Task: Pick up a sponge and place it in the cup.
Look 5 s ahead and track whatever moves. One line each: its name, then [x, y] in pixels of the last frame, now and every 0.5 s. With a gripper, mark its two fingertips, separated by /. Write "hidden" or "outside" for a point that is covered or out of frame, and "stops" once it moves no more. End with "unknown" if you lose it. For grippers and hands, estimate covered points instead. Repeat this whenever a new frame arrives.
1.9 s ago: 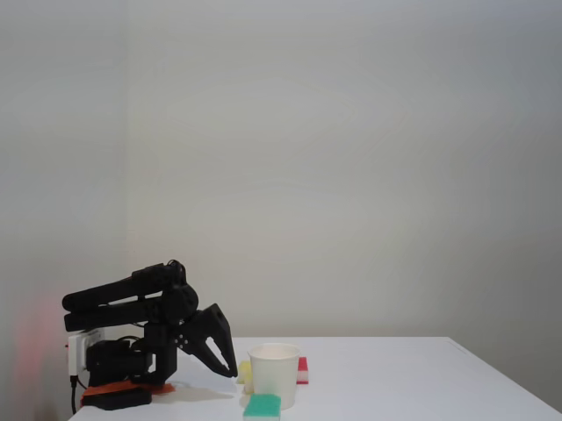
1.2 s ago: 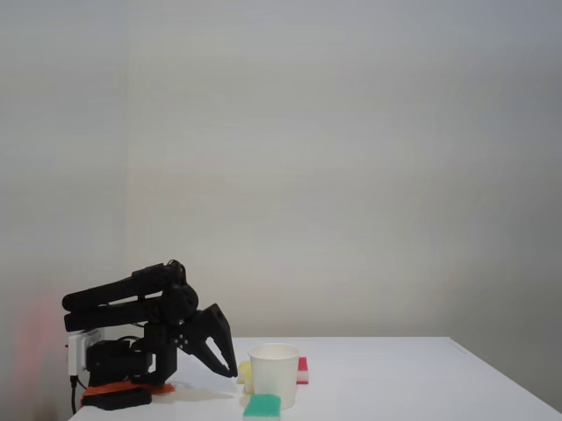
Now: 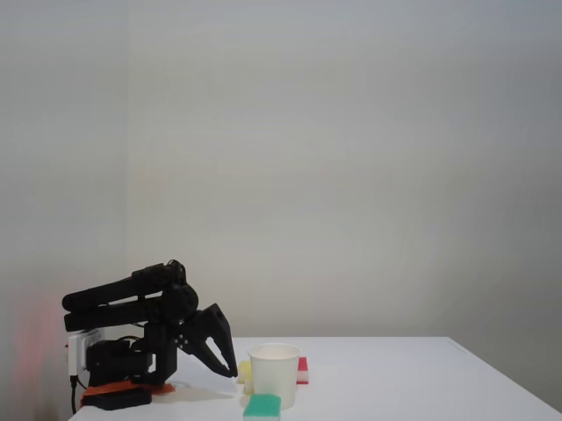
yellow sponge: [257, 372] [257, 372] [257, 372] [257, 372] [257, 372] [257, 372] [257, 372] [257, 372] [256, 373] hidden [277, 353]
red sponge: [295, 370] [295, 370] [295, 370] [295, 370] [295, 370] [295, 370] [295, 370] [296, 370] [300, 370] [304, 370] [307, 370]
black gripper: [231, 376]/[236, 375] [231, 376]/[236, 375] [224, 354]/[229, 354] [258, 336]/[265, 335] [282, 325]/[290, 324] [264, 342]/[277, 339] [244, 354]/[276, 349] [224, 366]/[277, 359] [237, 372]/[282, 366] [256, 368]/[281, 365] [270, 348]/[285, 347]

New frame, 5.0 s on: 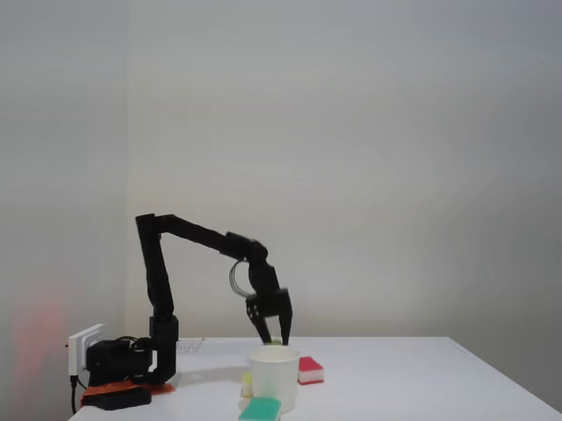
yellow sponge: [277, 353] [283, 315] [286, 301] [282, 321] [274, 339] [268, 357] stops
black gripper: [270, 348]/[285, 347] [275, 310]/[291, 307] [276, 295]/[294, 291] [271, 315]/[293, 310] [261, 335]/[292, 329] [243, 339]/[297, 326] [269, 315]/[285, 311] [257, 341]/[263, 340] [235, 376]/[241, 375] [231, 377]/[236, 376] [231, 377]/[236, 376]

